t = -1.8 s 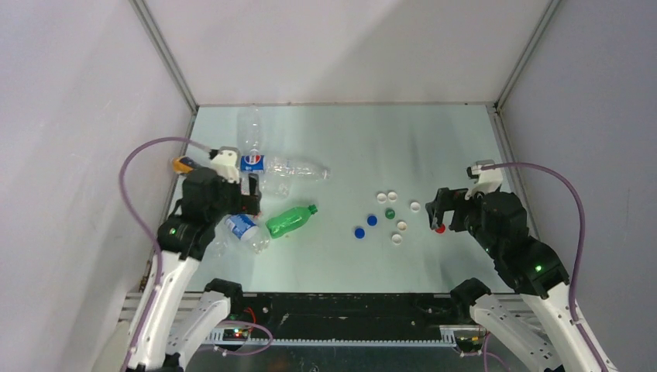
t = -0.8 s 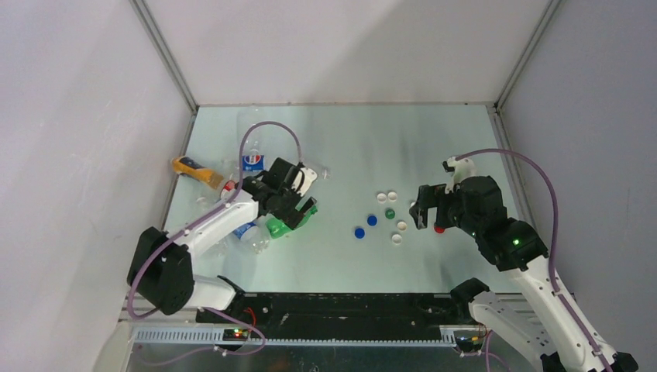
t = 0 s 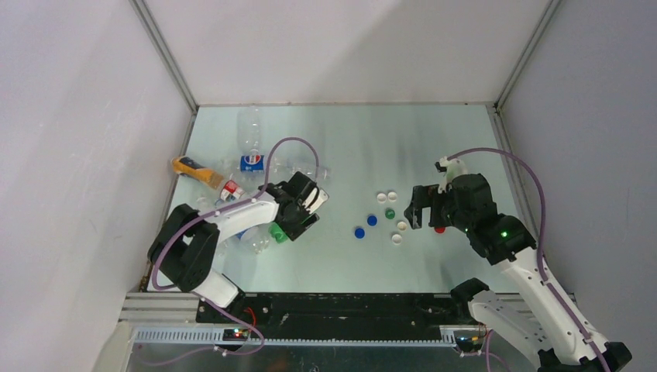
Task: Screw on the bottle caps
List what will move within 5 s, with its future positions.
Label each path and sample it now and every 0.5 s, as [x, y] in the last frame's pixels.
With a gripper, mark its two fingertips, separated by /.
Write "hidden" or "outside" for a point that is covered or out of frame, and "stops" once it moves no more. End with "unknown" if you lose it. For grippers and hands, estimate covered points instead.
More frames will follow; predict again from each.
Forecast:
green plastic bottle: [291, 223] [300, 205] [297, 200] [288, 207] [293, 211] [299, 215] [308, 219] [324, 222] [333, 226] [335, 231] [335, 233]
green bottle cap: [390, 214] [390, 214] [390, 214] [390, 214] [390, 214] [389, 212] [386, 210] [369, 215] [366, 215] [361, 217] [358, 223]
robot's left gripper: [281, 219]/[294, 235] [288, 206]/[301, 219] [287, 201]/[301, 215] [284, 207]/[297, 221] [290, 210]/[302, 225] [294, 213]/[305, 229] [303, 219]/[312, 236] [324, 221]/[327, 240] [333, 225]/[331, 245] [331, 230]/[329, 250] [332, 232]/[329, 252]
robot's right gripper: [406, 212]/[436, 207] [410, 204]/[440, 204] [398, 203]/[425, 203] [391, 210]/[407, 210] [385, 212]/[396, 212] [386, 211]/[395, 210] [383, 200]/[391, 199] [370, 207]/[376, 200] [364, 218]/[365, 207] [360, 223]/[360, 212] [356, 228]/[355, 216]

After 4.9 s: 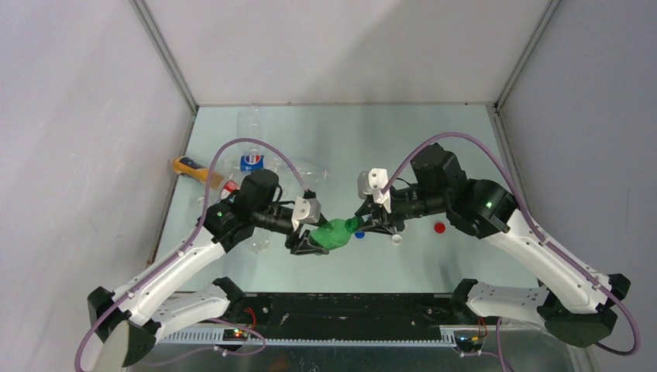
green plastic bottle: [335, 233] [335, 238] [334, 242] [333, 238] [332, 228] [332, 222] [333, 216] [334, 219] [335, 211] [336, 206] [337, 203]
green bottle cap: [358, 222] [358, 228] [357, 232] [355, 227] [351, 216] [349, 209] [346, 202] [347, 203] [347, 196] [350, 192] [351, 189]
robot's left gripper: [332, 232]/[329, 252] [334, 237]/[329, 257] [335, 242]/[329, 260] [331, 237]/[328, 256] [329, 221]/[331, 241] [331, 209]/[336, 228] [331, 211]/[338, 229] [331, 217]/[335, 235] [330, 208]/[336, 226] [330, 201]/[339, 218] [330, 201]/[339, 217]
robot's right gripper: [356, 227]/[355, 215] [357, 234]/[355, 222] [358, 237]/[355, 226] [355, 234]/[351, 223] [349, 216]/[350, 206] [343, 199]/[348, 194] [343, 198]/[349, 194] [344, 202]/[349, 195] [345, 193]/[352, 188] [349, 186]/[358, 186] [348, 184]/[357, 186]

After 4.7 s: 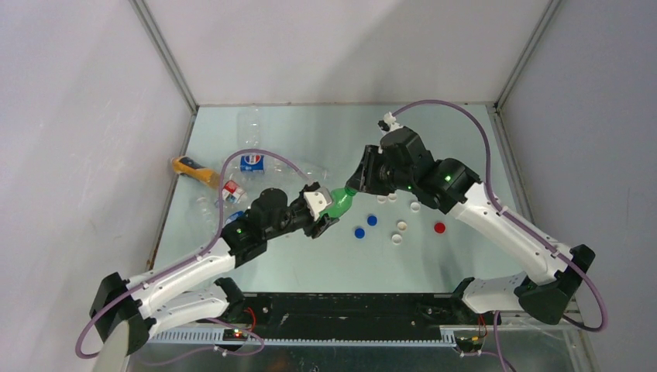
green plastic bottle: [337, 203] [338, 203] [338, 195] [341, 189] [349, 192] [348, 205] [346, 214] [346, 215] [345, 215] [341, 199] [343, 194]
green bottle cap: [351, 190] [351, 188] [351, 178] [353, 170] [362, 172] [364, 189] [363, 201] [364, 202] [363, 202] [356, 185] [356, 182]
robot's left gripper: [330, 200]/[339, 217] [331, 200]/[340, 216] [337, 188]/[347, 205] [338, 187]/[348, 202] [347, 191]/[353, 208] [347, 206]/[350, 225] [346, 211]/[346, 231] [346, 211]/[346, 231] [346, 211]/[346, 231] [339, 192]/[346, 210] [336, 189]/[345, 206]
robot's right gripper: [349, 184]/[357, 186] [348, 184]/[357, 185] [338, 191]/[359, 195] [359, 190]/[382, 187] [381, 196]/[393, 171] [377, 202]/[378, 175] [370, 207]/[368, 187] [366, 209]/[364, 189] [363, 206]/[362, 195] [354, 182]/[360, 178] [355, 177]/[363, 177]

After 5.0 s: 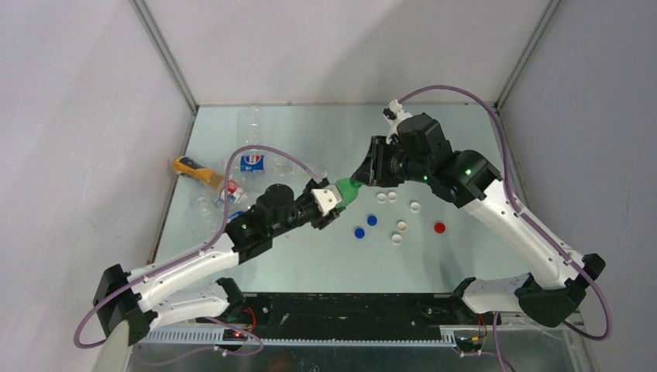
green plastic bottle: [343, 194] [345, 194] [343, 201] [341, 209] [337, 205] [338, 197] [337, 188] [343, 204] [344, 220] [344, 226] [344, 226]
green bottle cap: [356, 182] [357, 181] [353, 185] [349, 190] [347, 188] [349, 182] [348, 171] [358, 190] [362, 209] [362, 217] [362, 217]
robot's left gripper: [336, 189]/[345, 206] [339, 190]/[348, 207] [340, 194]/[348, 210] [341, 207]/[343, 224] [335, 207]/[338, 225] [330, 194]/[339, 211] [331, 184]/[342, 200] [336, 206]/[341, 223] [343, 218]/[341, 238] stops
robot's right gripper: [355, 177]/[363, 176] [356, 175]/[364, 175] [352, 176]/[360, 173] [347, 188]/[353, 182] [346, 191]/[351, 184] [348, 179]/[356, 178] [347, 175]/[368, 174] [367, 190]/[378, 171] [376, 220]/[375, 193] [368, 225]/[364, 203] [365, 225]/[361, 207]

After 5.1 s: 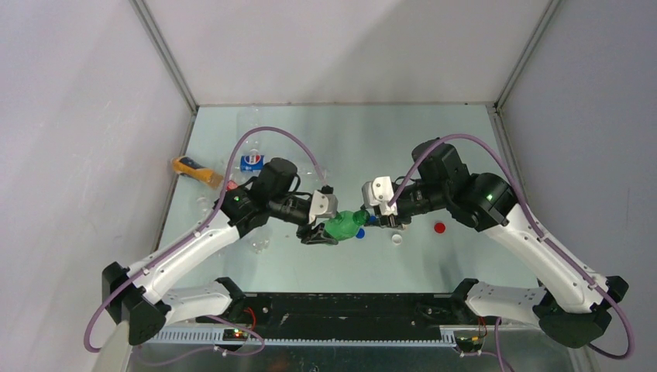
green plastic bottle: [344, 225] [338, 218] [330, 209] [335, 212] [342, 224] [346, 231] [345, 232] [341, 223] [334, 208] [340, 214] [345, 226]
green bottle cap: [362, 217] [357, 210] [350, 202] [352, 202] [360, 216] [364, 224] [363, 226] [360, 216] [354, 200] [360, 207] [363, 220]
robot's left gripper: [342, 222]/[338, 242] [336, 212]/[337, 232] [319, 201]/[325, 219] [326, 207]/[330, 227] [339, 226]/[336, 245] [340, 230]/[335, 249] [339, 231]/[335, 250] [333, 218]/[333, 238] [320, 201]/[326, 219] [328, 205]/[331, 224] [339, 221]/[337, 241]
robot's right gripper: [364, 224]/[361, 209] [358, 212]/[359, 202] [348, 201]/[354, 202] [360, 194]/[373, 184] [372, 230]/[369, 204] [369, 233]/[365, 213] [365, 230]/[362, 218] [357, 218]/[358, 207] [349, 200]/[356, 198] [366, 206]/[373, 188] [369, 228]/[366, 207]

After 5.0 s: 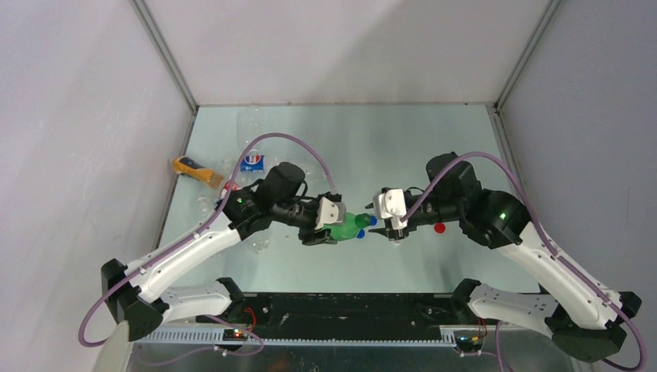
green plastic bottle: [345, 226] [342, 223] [337, 214] [336, 207] [346, 218] [349, 226] [349, 227] [336, 215] [329, 202] [335, 209] [342, 224]
green bottle cap: [363, 220] [361, 216] [357, 206] [358, 199] [366, 212] [368, 220] [368, 221] [357, 209] [349, 194] [353, 201] [360, 218]
robot's left gripper: [339, 221]/[337, 241] [341, 221]/[338, 241] [332, 206]/[335, 226] [334, 193]/[339, 212] [341, 218]/[340, 237] [345, 221]/[342, 241] [345, 220]/[342, 240] [333, 211]/[335, 231] [323, 192]/[330, 211] [327, 205]/[329, 225] [335, 219]/[334, 240]
robot's right gripper: [369, 228]/[366, 208] [363, 226]/[361, 215] [354, 207]/[360, 201] [359, 192]/[366, 189] [373, 215]/[375, 193] [375, 230]/[372, 209] [371, 228]/[368, 214] [356, 210]/[357, 206] [354, 189]/[361, 187] [369, 204]/[374, 183] [367, 226]/[364, 207]

